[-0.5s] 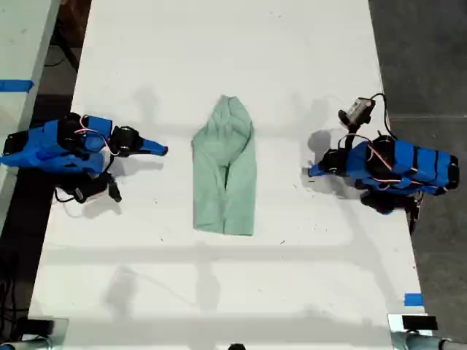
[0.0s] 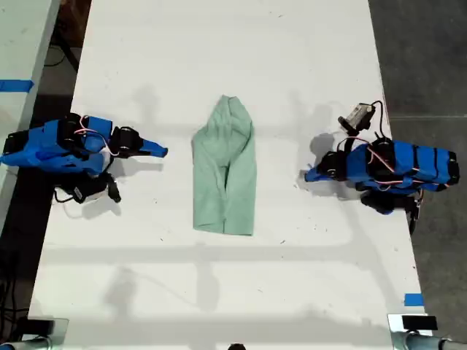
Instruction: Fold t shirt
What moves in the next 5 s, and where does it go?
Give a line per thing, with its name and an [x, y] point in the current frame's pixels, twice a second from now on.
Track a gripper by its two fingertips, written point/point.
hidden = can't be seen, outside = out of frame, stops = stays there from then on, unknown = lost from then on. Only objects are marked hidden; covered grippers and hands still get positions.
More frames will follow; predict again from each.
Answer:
green t-shirt: [225, 171] [224, 171] [224, 171] [224, 176] [225, 174] [242, 147] stops
robot's left gripper: [167, 155]/[167, 155] [180, 182]/[183, 181] [196, 219]/[204, 221] [207, 227]/[208, 227] [209, 204]/[210, 204] [215, 126]/[224, 122] [203, 113]/[204, 112] [173, 154]/[174, 153] [166, 171]/[168, 169] [162, 166]/[165, 165] [162, 167]/[165, 165]
robot's right gripper: [307, 176]/[307, 176] [275, 184]/[280, 186] [252, 212]/[261, 213] [239, 224]/[240, 224] [232, 193]/[233, 193] [268, 115]/[276, 122] [289, 120]/[293, 123] [300, 159]/[301, 160] [302, 173]/[306, 176] [306, 176]/[308, 176] [315, 188]/[330, 188]

